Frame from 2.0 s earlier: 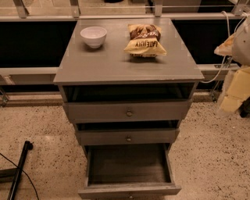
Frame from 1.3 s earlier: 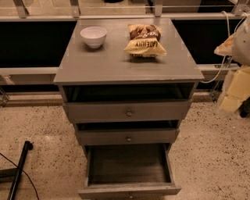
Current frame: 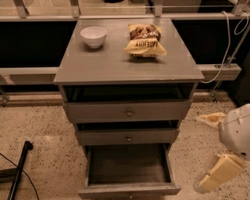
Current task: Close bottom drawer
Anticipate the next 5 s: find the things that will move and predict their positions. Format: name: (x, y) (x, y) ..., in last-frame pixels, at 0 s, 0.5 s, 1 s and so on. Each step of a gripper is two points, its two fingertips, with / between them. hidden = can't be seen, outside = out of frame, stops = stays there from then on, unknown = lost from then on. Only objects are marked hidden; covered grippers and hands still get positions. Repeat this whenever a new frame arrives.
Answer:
robot gripper with yellow fingers: (196, 118)/(198, 190) (180, 126)/(176, 189) (160, 146)/(150, 198) (153, 151)/(147, 198) (145, 153)/(135, 198) (143, 155)/(130, 198) (147, 155)/(134, 198) (161, 150)/(150, 192) (171, 146)/(162, 187) (164, 149)/(156, 187) (158, 155)/(151, 191)

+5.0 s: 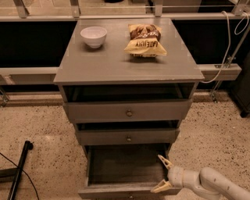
gray wooden drawer: (129, 171) (129, 171) (129, 171) (129, 171) (129, 171) (129, 171) (129, 169) (129, 165) (129, 159) (128, 158) (128, 156)
robot gripper with yellow fingers: (158, 155)/(151, 191) (154, 168)/(150, 190) (150, 186)/(150, 189) (149, 192)/(149, 195) (148, 198)/(148, 198) (146, 197)/(145, 198) (145, 191)/(145, 193) (145, 184)/(145, 185) (146, 174)/(145, 176) (144, 172)/(143, 173) (142, 169)/(141, 171)

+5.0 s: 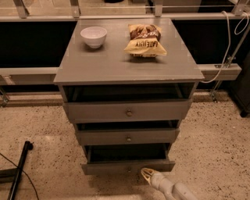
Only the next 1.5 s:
gray wooden drawer: (128, 156) (128, 153) (128, 150) (127, 148)
robot gripper with yellow fingers: (142, 169)/(141, 171) (139, 162)/(138, 164) (138, 157)/(137, 159) (137, 154)/(136, 156)

